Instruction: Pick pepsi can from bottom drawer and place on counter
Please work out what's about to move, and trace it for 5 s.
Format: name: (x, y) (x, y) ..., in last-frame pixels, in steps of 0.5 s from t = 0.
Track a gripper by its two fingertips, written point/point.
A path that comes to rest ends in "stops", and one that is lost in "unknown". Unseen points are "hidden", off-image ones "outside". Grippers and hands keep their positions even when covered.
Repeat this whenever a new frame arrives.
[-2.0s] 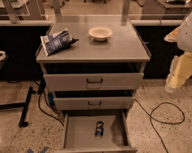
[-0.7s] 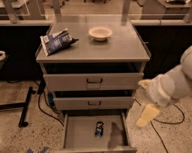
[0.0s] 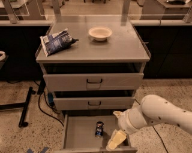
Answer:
white gripper with yellow fingers: (109, 149)/(114, 113) (98, 144)/(105, 112) (97, 142)/(106, 110) (96, 137)/(105, 109) (96, 132)/(102, 108) (94, 133)/(100, 111) (93, 135)/(98, 113) (93, 135)/(97, 113) (94, 136)/(97, 114) (95, 136)/(98, 115) (96, 136)/(99, 116)

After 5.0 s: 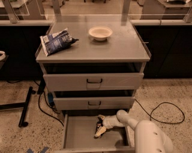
blue pepsi can: (99, 129) (99, 129) (99, 129) (99, 129) (100, 129) (102, 129) (107, 128) (119, 125) (129, 117) (137, 110) (140, 108)
white gripper with yellow fingers: (96, 136)/(99, 116) (96, 137)/(99, 117) (97, 137)/(100, 118) (96, 137)/(99, 119) (97, 137)/(100, 120) (100, 137)/(103, 120) (105, 137)/(107, 119) (120, 136)/(117, 115) (133, 128)/(125, 106) (142, 122)/(132, 99) (144, 121)/(134, 96)

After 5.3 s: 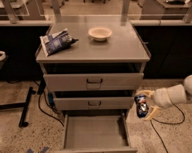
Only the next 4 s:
blue pepsi can: (142, 106) (145, 84) (138, 55) (123, 35) (103, 31) (92, 35) (88, 40) (89, 41) (89, 42)
white gripper with yellow fingers: (145, 120)/(136, 94) (147, 99)/(139, 70) (138, 71)/(135, 38) (122, 49)/(120, 20) (101, 42)/(100, 17) (91, 45)/(91, 23) (88, 48)/(87, 28) (88, 50)/(88, 29) (88, 51)/(88, 31)

